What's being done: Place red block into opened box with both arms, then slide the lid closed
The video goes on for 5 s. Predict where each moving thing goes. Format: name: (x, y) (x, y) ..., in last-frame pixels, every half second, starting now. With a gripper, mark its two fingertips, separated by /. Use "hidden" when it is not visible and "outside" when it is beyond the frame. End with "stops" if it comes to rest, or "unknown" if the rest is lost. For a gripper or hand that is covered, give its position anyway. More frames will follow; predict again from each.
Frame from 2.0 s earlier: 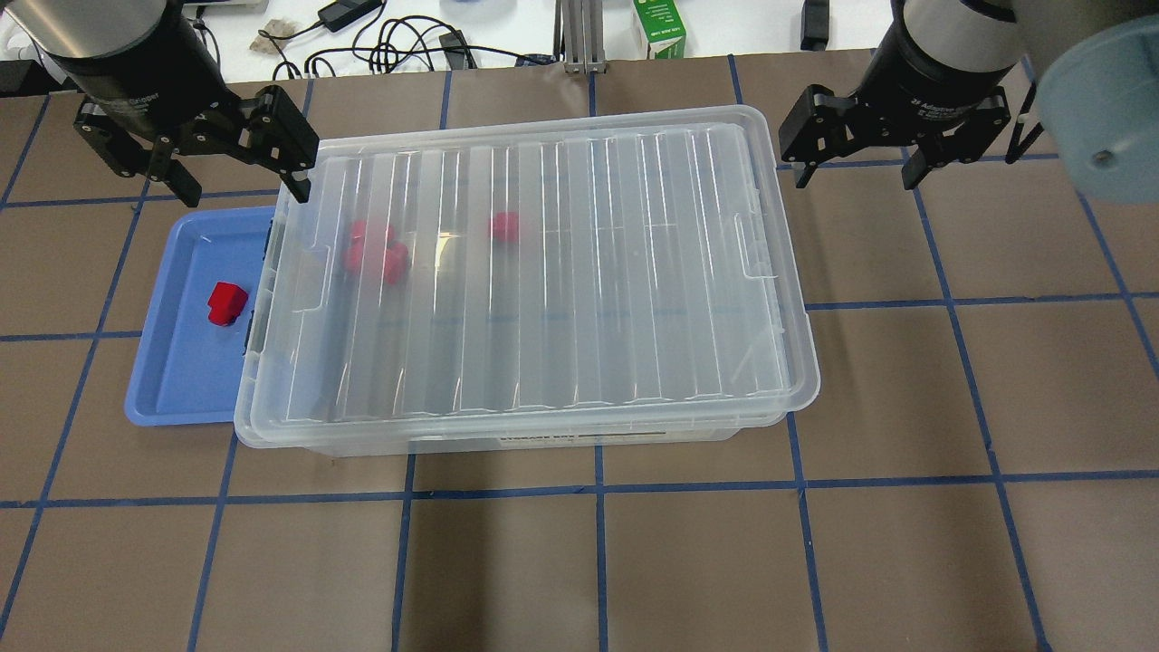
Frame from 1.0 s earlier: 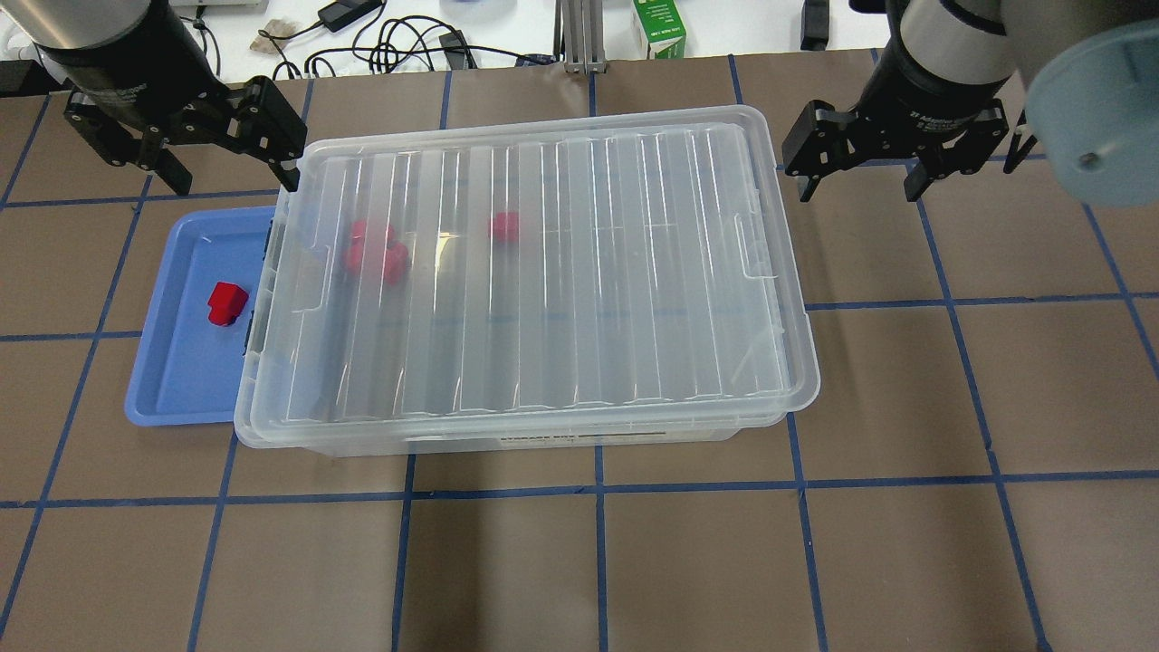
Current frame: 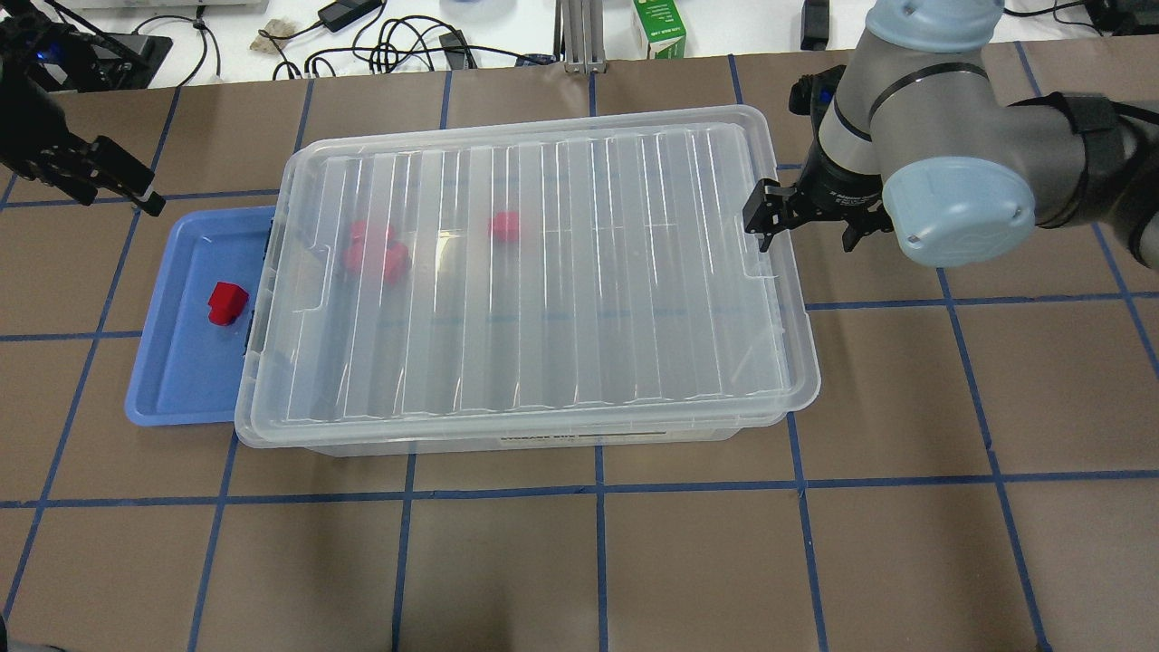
red block: (226, 302) (226, 302) (226, 302) (226, 302) (226, 293) (223, 244) (223, 196) (305, 230) (351, 275) (376, 308) (383, 330)
clear plastic lid: (531, 275) (552, 273) (598, 269) (655, 265) (690, 263) (700, 263) (710, 263) stops
robot's left gripper: (96, 205)/(159, 214) (136, 247)/(191, 256) (167, 273)/(218, 280) (191, 298)/(240, 302) (203, 310)/(237, 313) (182, 268)/(203, 272) (212, 201)/(239, 203) (299, 240)/(327, 240) (347, 283)/(373, 282) (368, 317)/(394, 316) (379, 331)/(404, 329)
robot's right gripper: (765, 243)/(842, 243) (788, 246)/(866, 244) (833, 243)/(914, 236) (892, 235)/(977, 230) (929, 237)/(1016, 231) (950, 234)/(1039, 229) (954, 227)/(1044, 223) (938, 181)/(1036, 184) (848, 155)/(954, 165) (800, 162)/(905, 168) (801, 167)/(906, 173)

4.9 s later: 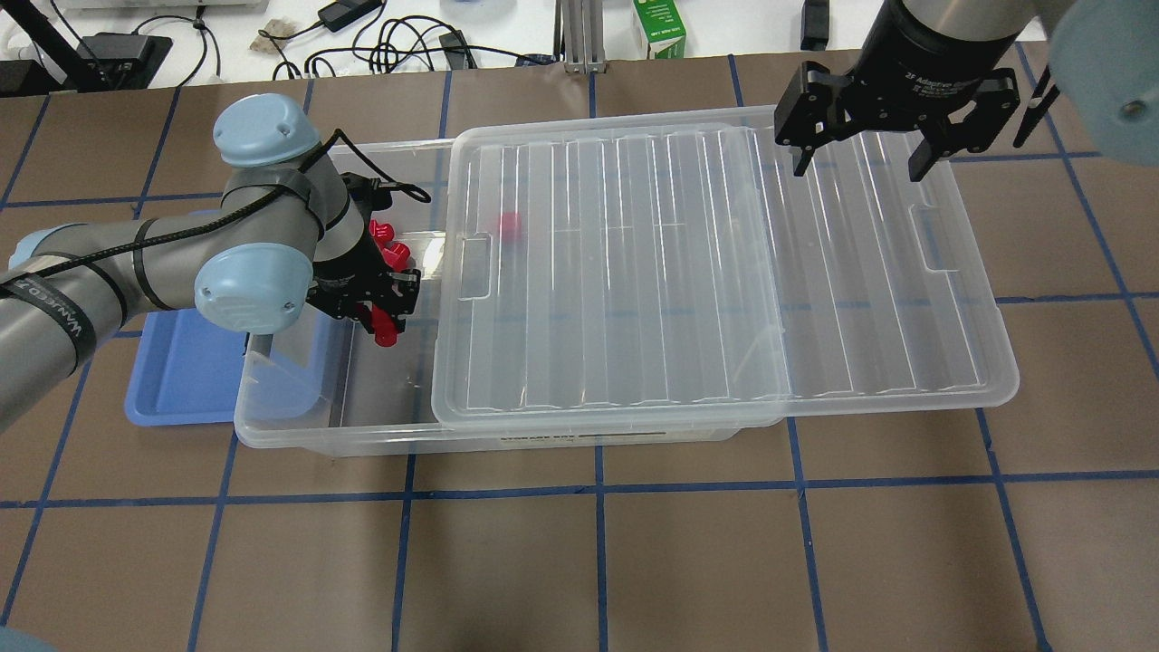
red block: (382, 324) (385, 349) (385, 368) stops
clear plastic lid: (710, 263) (710, 263) (710, 263) (710, 263) (710, 263) (710, 263) (710, 263) (702, 263) (664, 265) (625, 268) (563, 272)
robot's left gripper: (375, 328)/(400, 327) (381, 353)/(405, 350) (376, 371)/(401, 367) (338, 305)/(401, 297) (274, 224)/(356, 213) (237, 197)/(330, 187) (240, 199)/(333, 191) (235, 197)/(328, 189) (222, 199)/(317, 193) stops
robot's right gripper: (801, 166)/(906, 172) (799, 174)/(904, 180) (798, 174)/(902, 181) (800, 174)/(904, 182) (894, 157)/(999, 159) (1029, 186)/(1123, 176) (997, 252)/(1079, 240) (982, 264)/(1063, 257) (927, 261)/(1006, 264) (863, 262)/(941, 267) (807, 268)/(884, 271)

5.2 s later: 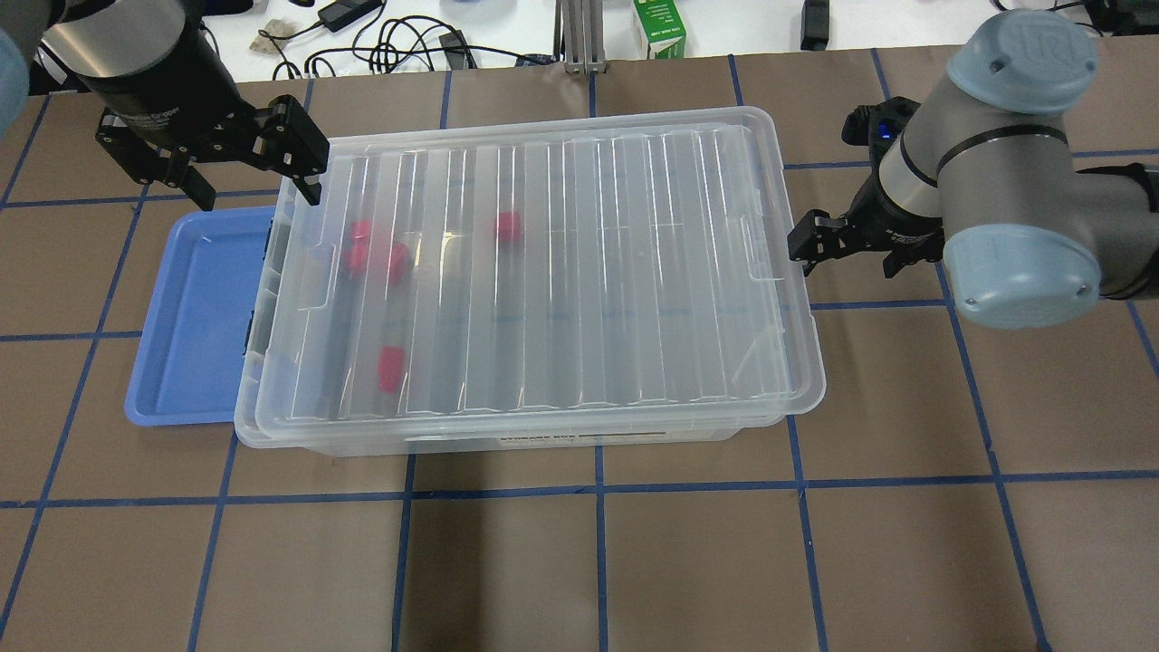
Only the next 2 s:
robot's right gripper: (805, 265)/(883, 267) (827, 223)/(913, 224) (824, 197)/(925, 206) (760, 187)/(860, 199) (755, 187)/(855, 199)

